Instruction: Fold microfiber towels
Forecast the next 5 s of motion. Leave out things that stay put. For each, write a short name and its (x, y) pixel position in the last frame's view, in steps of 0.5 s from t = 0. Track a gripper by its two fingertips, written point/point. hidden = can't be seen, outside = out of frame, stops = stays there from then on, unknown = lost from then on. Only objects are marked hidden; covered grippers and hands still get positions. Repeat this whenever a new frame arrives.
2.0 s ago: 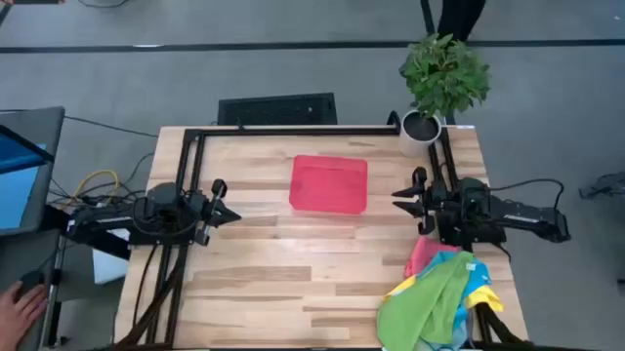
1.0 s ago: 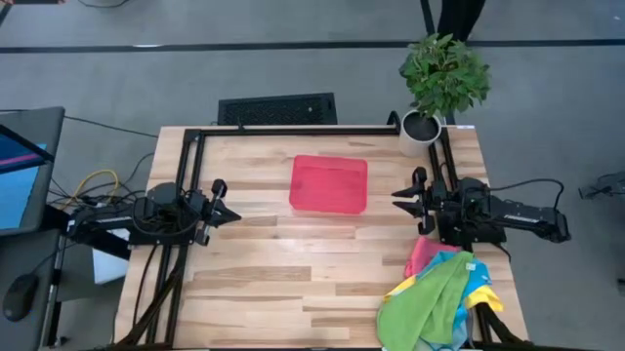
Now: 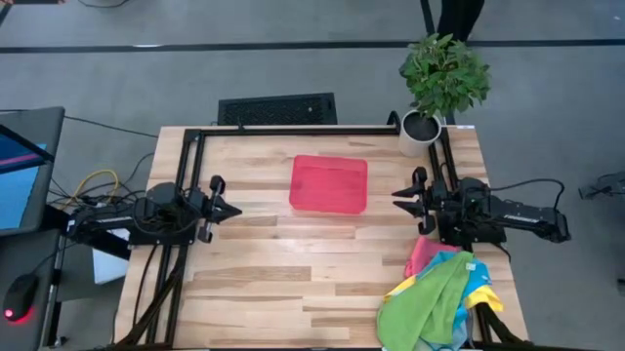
robot's left gripper: (242, 212)/(242, 212) (242, 196)/(242, 196) (233, 173)/(234, 174) (231, 171)/(230, 181) (231, 172)/(231, 183) (232, 172)/(232, 183) (234, 173)/(233, 184) stops
robot's right gripper: (392, 203)/(391, 194) (396, 198)/(394, 190) (405, 189)/(404, 181) (416, 196)/(416, 189) (409, 232)/(410, 226) (459, 254)/(467, 249) (468, 251)/(481, 245) (465, 249)/(479, 243) (465, 255)/(478, 249) (462, 260)/(475, 254) (467, 258)/(468, 257)

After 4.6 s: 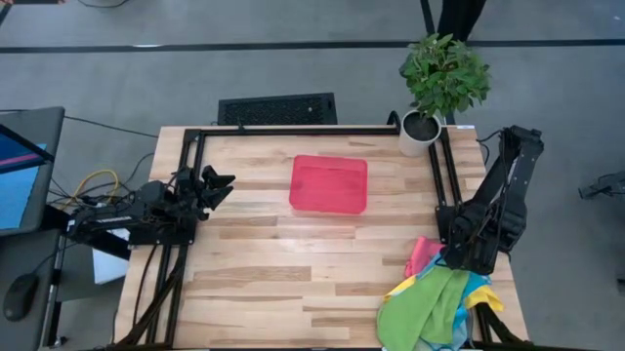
green microfiber towel: (423, 303) (420, 304) (418, 305) (408, 299) (403, 300) (403, 300) (403, 300) (403, 300) (403, 300) (395, 299) (371, 291)
robot's left gripper: (236, 177)/(234, 187) (236, 177)/(234, 187) (236, 177)/(234, 187) (236, 178)/(233, 187) (242, 185)/(240, 194) (247, 184)/(245, 194) (248, 187)/(247, 197) (248, 187)/(247, 197) (249, 187)/(247, 197) (250, 189)/(249, 198) (265, 190)/(266, 201)
robot's right gripper: (462, 259)/(475, 254) (462, 259)/(462, 259) (425, 247)/(425, 247) (358, 212)/(359, 211) (388, 220)/(391, 214) (410, 246)/(419, 237) (404, 249)/(414, 240) (398, 251)/(407, 244) (402, 246)/(403, 245) (367, 229)/(367, 229) (334, 218)/(334, 218)

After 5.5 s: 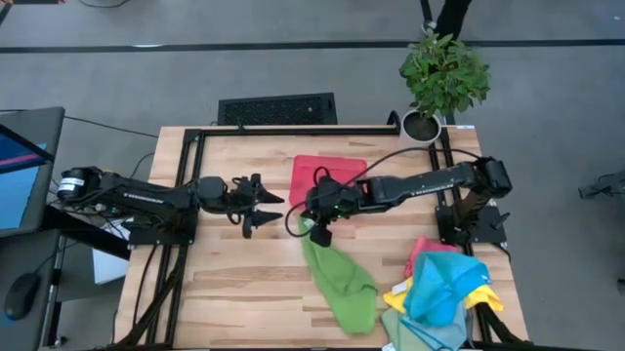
green microfiber towel: (343, 280) (334, 270) (333, 269) (330, 267) (327, 262) (323, 257) (320, 254) stops
robot's left gripper: (285, 201)/(283, 215) (297, 205)/(294, 219) (296, 206)/(294, 221) (296, 208)/(294, 220) (295, 211)/(295, 212) (293, 207)/(293, 207) stops
robot's right gripper: (303, 217)/(303, 216) (297, 214)/(297, 213) (294, 213)/(294, 212) (292, 213)/(292, 212) (296, 215)/(297, 211) (332, 237)/(336, 225) (326, 236)/(332, 224) (326, 238)/(332, 226) (327, 213)/(334, 203) (327, 232)/(335, 222) (324, 235)/(332, 225)

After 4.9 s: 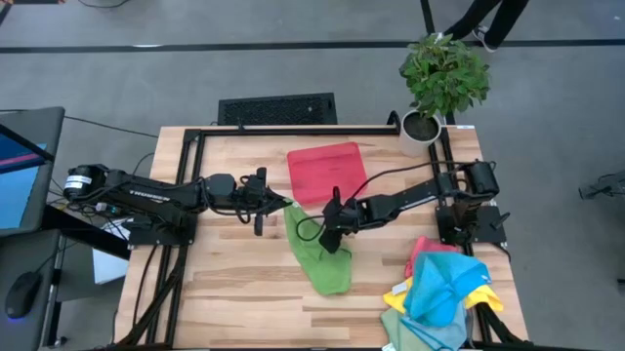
green microfiber towel: (320, 252) (320, 252) (320, 252) (321, 250) (321, 249) (323, 246) (328, 240) (333, 235) stops
robot's right gripper: (324, 234)/(332, 224) (323, 238)/(331, 228) (323, 239)/(331, 229) (323, 240)/(329, 232) (326, 236)/(326, 235) (326, 226)/(327, 225) (335, 226)/(336, 223) (336, 212)/(337, 210) (339, 225)/(346, 215) (330, 219)/(339, 209) (326, 221)/(333, 212)

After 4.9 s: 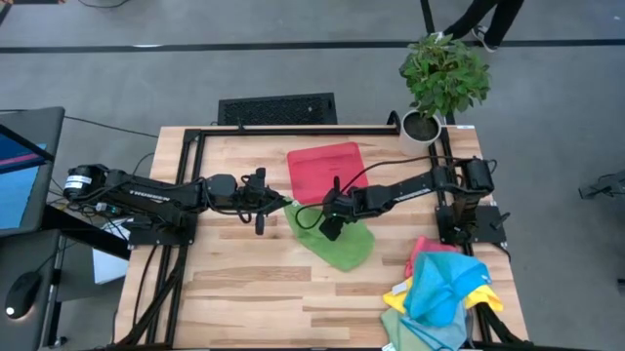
green microfiber towel: (334, 236) (334, 236) (333, 236) (333, 236) (332, 215) (331, 194) (331, 190) (331, 180) (329, 180) (325, 197) (323, 225)
robot's left gripper: (292, 201)/(292, 201) (292, 201)/(292, 201) (292, 201)/(292, 201) (292, 200)/(292, 200) (292, 198)/(292, 198) (291, 173)/(291, 173) (288, 169)/(288, 169) (280, 156)/(280, 156) (283, 140)/(283, 140) (281, 202)/(281, 202) (280, 254)/(280, 254)
robot's right gripper: (328, 221)/(336, 211) (327, 220)/(333, 213) (327, 221)/(332, 214) (329, 218)/(329, 217) (334, 195)/(334, 195) (359, 156)/(359, 156) (365, 159)/(365, 159) (380, 143)/(380, 143) (374, 136)/(374, 136) (367, 200)/(367, 200) (366, 259)/(366, 258)

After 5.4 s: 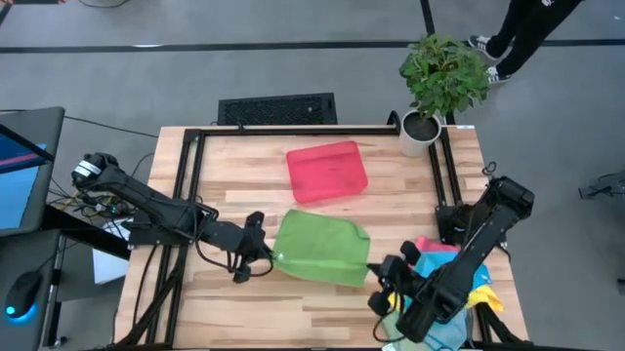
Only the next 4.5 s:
robot's left gripper: (277, 256)/(277, 256) (284, 225)/(284, 225) (287, 222)/(287, 222) (292, 216)/(292, 216) (289, 213)/(289, 214) (293, 206)/(294, 218) (294, 205)/(294, 223) (291, 223)/(290, 240) (292, 226)/(291, 243) (292, 229)/(291, 246)
robot's right gripper: (368, 264)/(368, 264) (379, 240)/(379, 240) (376, 236)/(376, 235) (380, 237)/(380, 237) (380, 237)/(381, 235) (376, 235)/(382, 229) (355, 231)/(361, 219) (360, 228)/(367, 218) (357, 226)/(360, 222) (360, 224)/(361, 224)

